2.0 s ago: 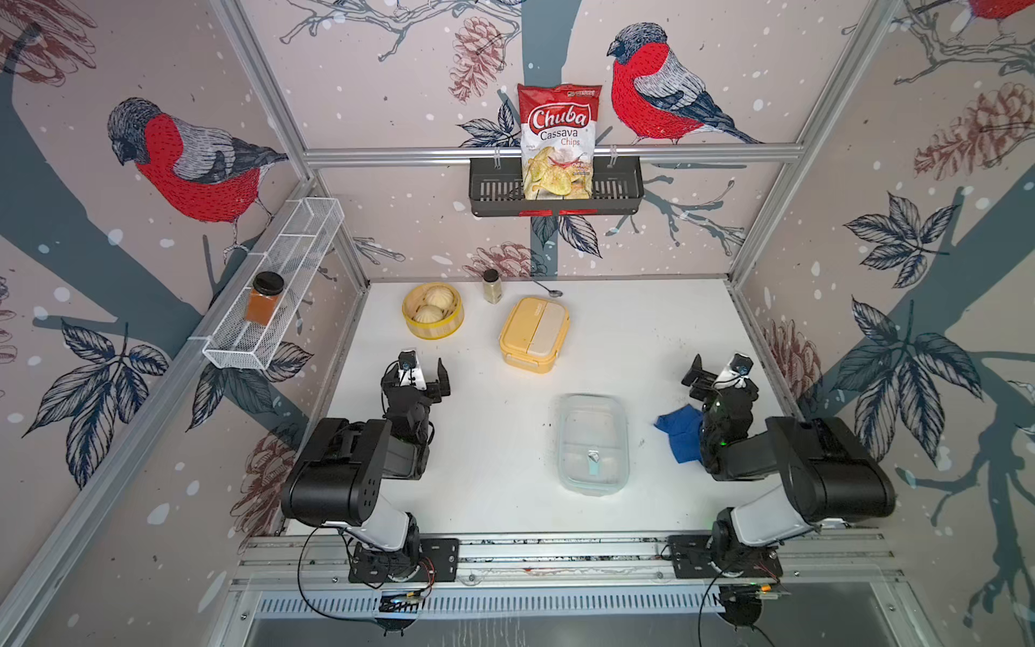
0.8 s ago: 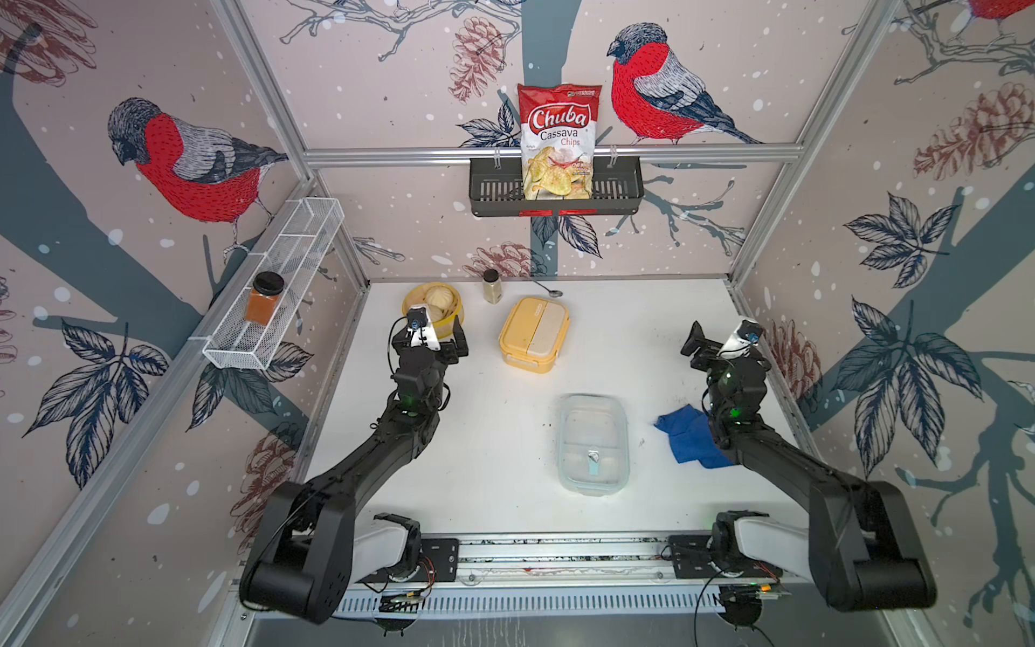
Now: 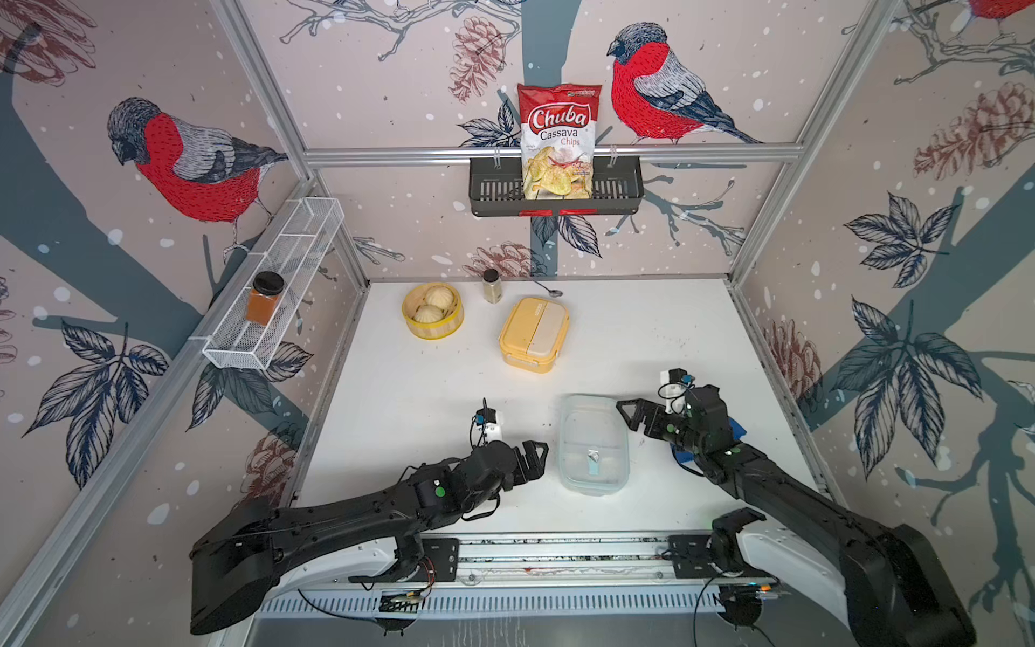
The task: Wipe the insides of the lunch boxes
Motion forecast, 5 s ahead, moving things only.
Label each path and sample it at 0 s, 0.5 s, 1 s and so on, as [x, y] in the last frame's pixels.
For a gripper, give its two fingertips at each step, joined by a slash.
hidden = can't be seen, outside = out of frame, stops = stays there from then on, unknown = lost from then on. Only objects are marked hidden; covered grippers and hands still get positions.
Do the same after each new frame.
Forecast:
clear lid with light blue rim: [592, 442] [592, 442] [592, 442] [592, 438] [591, 430] [589, 422] [589, 419] [589, 419] [587, 419] [583, 416] [584, 411]
clear plastic lunch box: [592, 445] [592, 445] [592, 445] [592, 441] [591, 433] [589, 425] [589, 422] [589, 422] [587, 422] [583, 419] [584, 414]
robot's left gripper: [511, 456]/[545, 446] [547, 481]/[578, 471] [555, 464]/[584, 453] [560, 453]/[589, 441] [553, 425]/[583, 415] [551, 394]/[585, 389] [510, 421]/[543, 412] [527, 458]/[556, 445] [537, 441]/[563, 427] [542, 431]/[568, 418] [544, 414]/[571, 402]
robot's right gripper: [619, 404]/[645, 412] [614, 421]/[639, 430] [607, 432]/[628, 441] [604, 439]/[621, 448] [598, 444]/[615, 456] [589, 437]/[606, 455] [650, 411]/[670, 434] [639, 377]/[663, 388] [615, 386]/[633, 390] [608, 404]/[625, 408] [613, 411]/[631, 419]

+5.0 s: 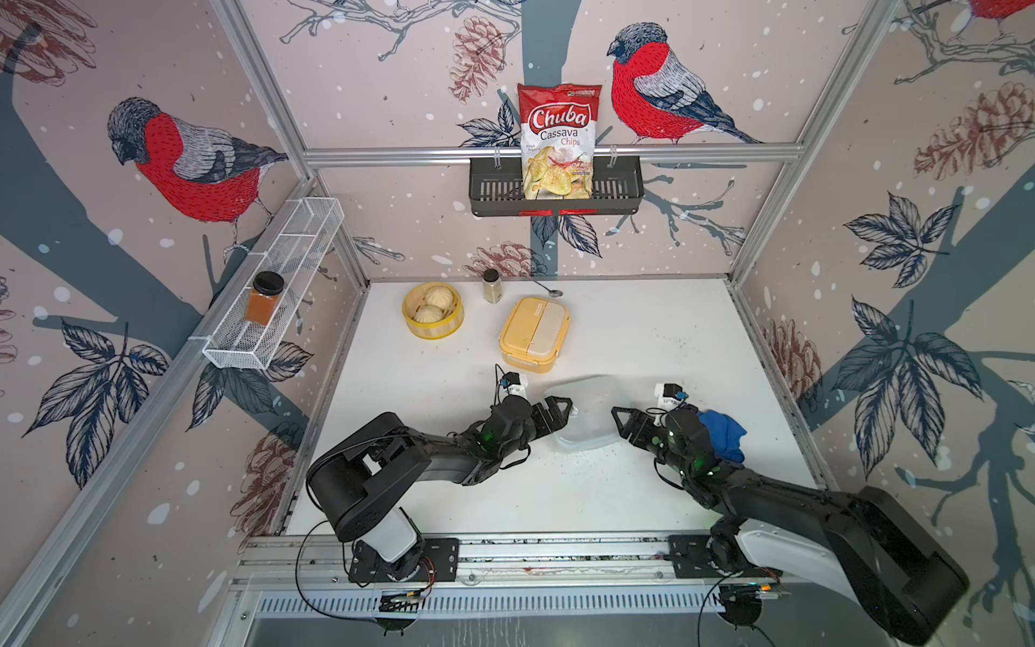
robot's left gripper: [544, 414]/[571, 402] [528, 410]/[555, 398] [519, 431]/[544, 417] [544, 435]/[560, 421] [547, 432]/[556, 422] [549, 420]/[550, 418] [543, 418]/[546, 414] [520, 401]/[546, 388] [516, 402]/[552, 394] [544, 400]/[576, 397] [549, 396]/[580, 392]
robot's right gripper: [613, 411]/[631, 419] [620, 412]/[642, 422] [618, 387]/[647, 395] [604, 400]/[634, 404] [602, 403]/[629, 405] [607, 395]/[635, 397] [602, 393]/[630, 395] [595, 408]/[622, 409] [593, 414]/[616, 416] [608, 414]/[630, 418] [608, 413]/[623, 419]

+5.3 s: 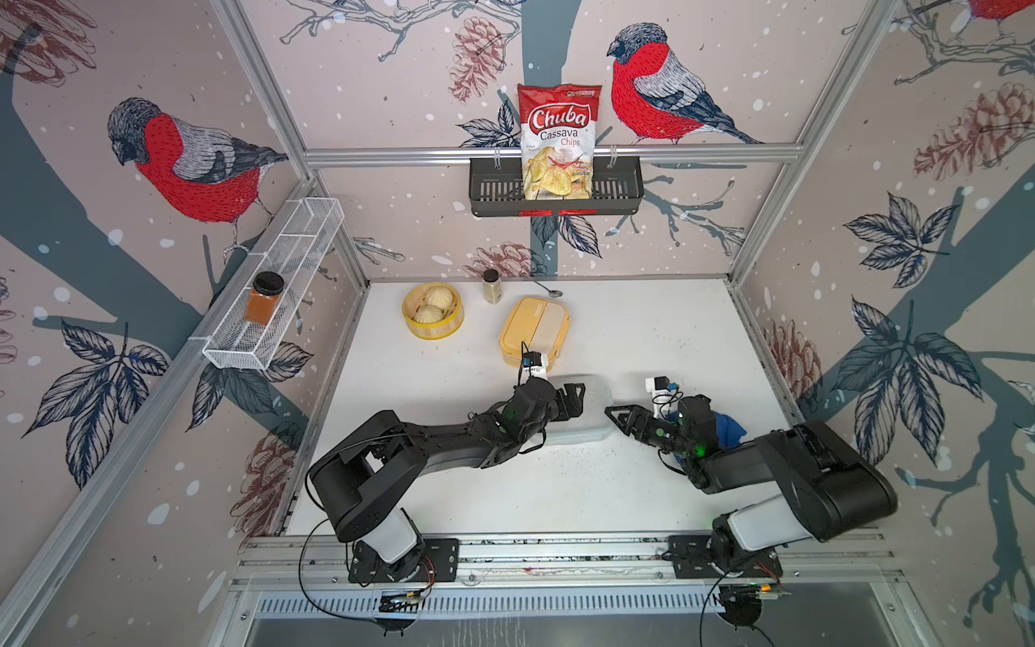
robot's left gripper: [551, 394]/[582, 390] [552, 392]/[582, 389] [554, 390]/[584, 388] [552, 389]/[583, 388] [552, 387]/[583, 387] [551, 387]/[583, 387] [525, 369]/[560, 373] [521, 380]/[553, 386] [529, 390]/[558, 394] [545, 404]/[574, 406] [533, 390]/[567, 390]
robot's right gripper: [606, 410]/[618, 417] [607, 407]/[613, 414] [607, 404]/[609, 412] [607, 404]/[607, 408] [610, 410]/[611, 412] [615, 385]/[625, 392] [602, 419]/[617, 423] [586, 421]/[602, 429] [594, 392]/[608, 401] [590, 363]/[603, 371] [595, 351]/[612, 359]

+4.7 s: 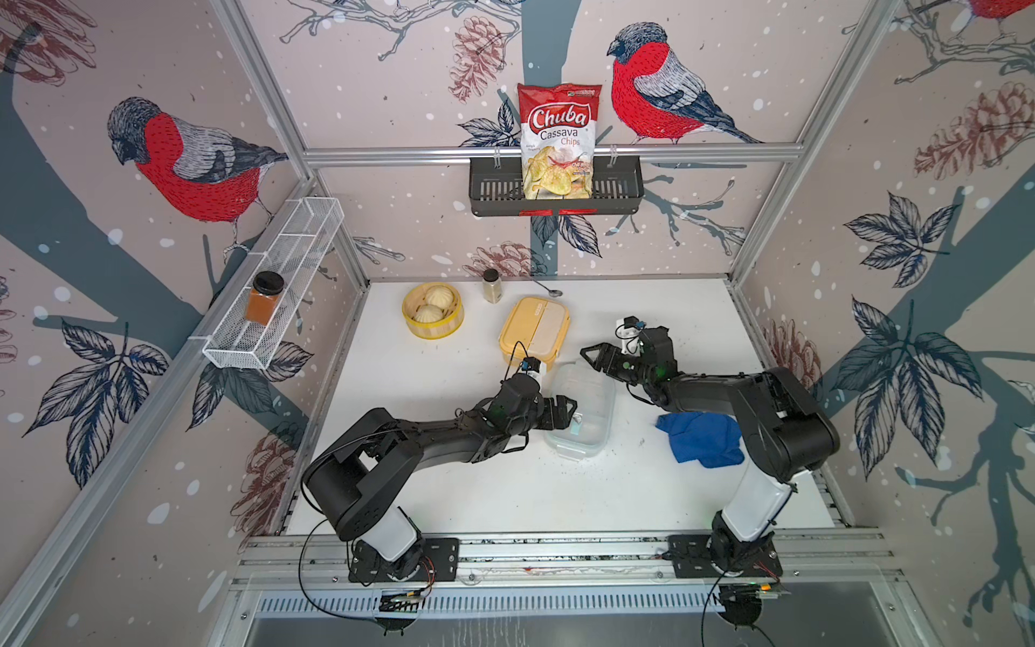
robot's left gripper: [545, 403]/[575, 404] [541, 374]/[575, 378] [559, 383]/[590, 397] [567, 380]/[595, 393] [571, 380]/[597, 392] [574, 381]/[599, 394] [574, 377]/[599, 389] [570, 378]/[596, 389] [533, 377]/[562, 386] stops
robot's right gripper: [582, 352]/[597, 359] [604, 354]/[621, 362] [609, 406]/[621, 416] [606, 407]/[611, 417] [601, 409]/[604, 417] [602, 408]/[603, 414] [601, 400]/[602, 401] [601, 407]/[606, 414] [598, 406]/[603, 415] [595, 398]/[600, 406] [591, 382]/[595, 386]

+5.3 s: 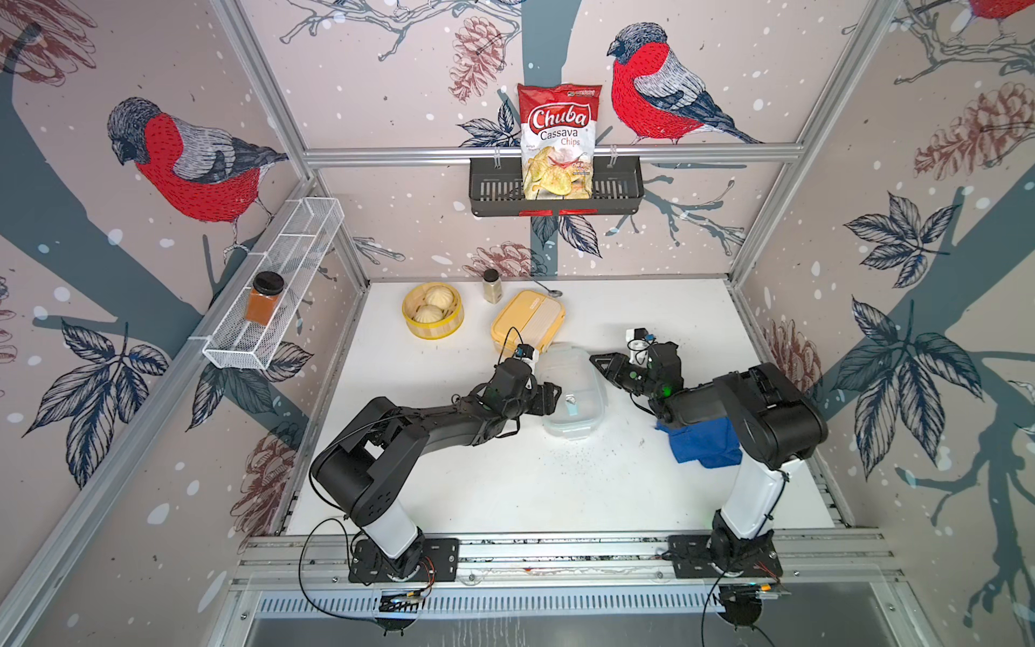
robot's left gripper: [538, 390]/[561, 393] [545, 384]/[571, 387] [535, 368]/[564, 371] [537, 384]/[566, 383] [550, 383]/[578, 381] [546, 384]/[574, 381] [548, 383]/[576, 381] [550, 382]/[577, 380] [552, 381]/[580, 380] stops
robot's right gripper: [589, 359]/[594, 363] [592, 362]/[601, 369] [586, 376]/[595, 383] [591, 382]/[601, 392] [596, 397]/[603, 408] [596, 400]/[600, 413] [602, 402]/[603, 418] [612, 393]/[604, 418] [606, 384]/[594, 409] [590, 381]/[582, 400] [583, 384]/[582, 387]

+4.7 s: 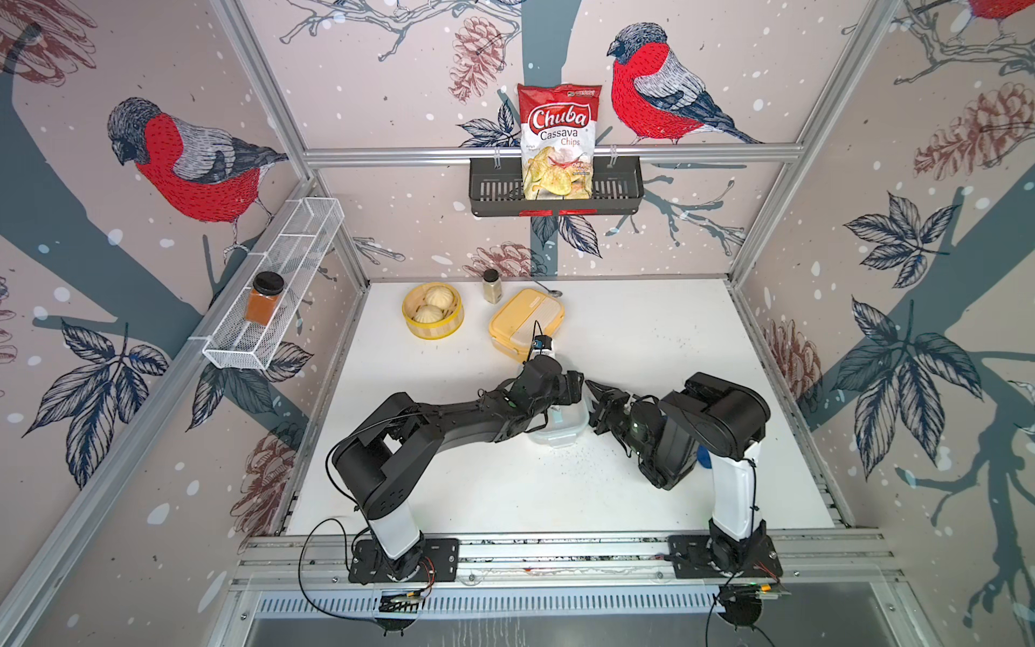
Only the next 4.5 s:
clear lid with light blue rim: [556, 398] [556, 404] [556, 419] [560, 422] [568, 412] [560, 415] [547, 418] [539, 421] [525, 421] [521, 423]
clear plastic lunch box: [556, 401] [556, 408] [556, 422] [560, 425] [569, 416] [583, 398] [594, 385] stops
robot's left gripper: [556, 379]/[582, 378] [556, 376]/[582, 376] [556, 380]/[582, 380] [547, 380]/[574, 380] [529, 387]/[558, 387] [500, 382]/[531, 377] [465, 377]/[499, 370] [423, 371]/[458, 356] [420, 365]/[455, 351] [443, 360]/[479, 350]
robot's right gripper: [586, 382]/[580, 396] [583, 391]/[582, 394] [587, 399]/[586, 402] [590, 387]/[590, 389] [596, 377]/[596, 379] [578, 364]/[579, 365] [533, 391]/[536, 390] [505, 416]/[509, 415] [472, 434]/[488, 423] [550, 378]/[586, 375]

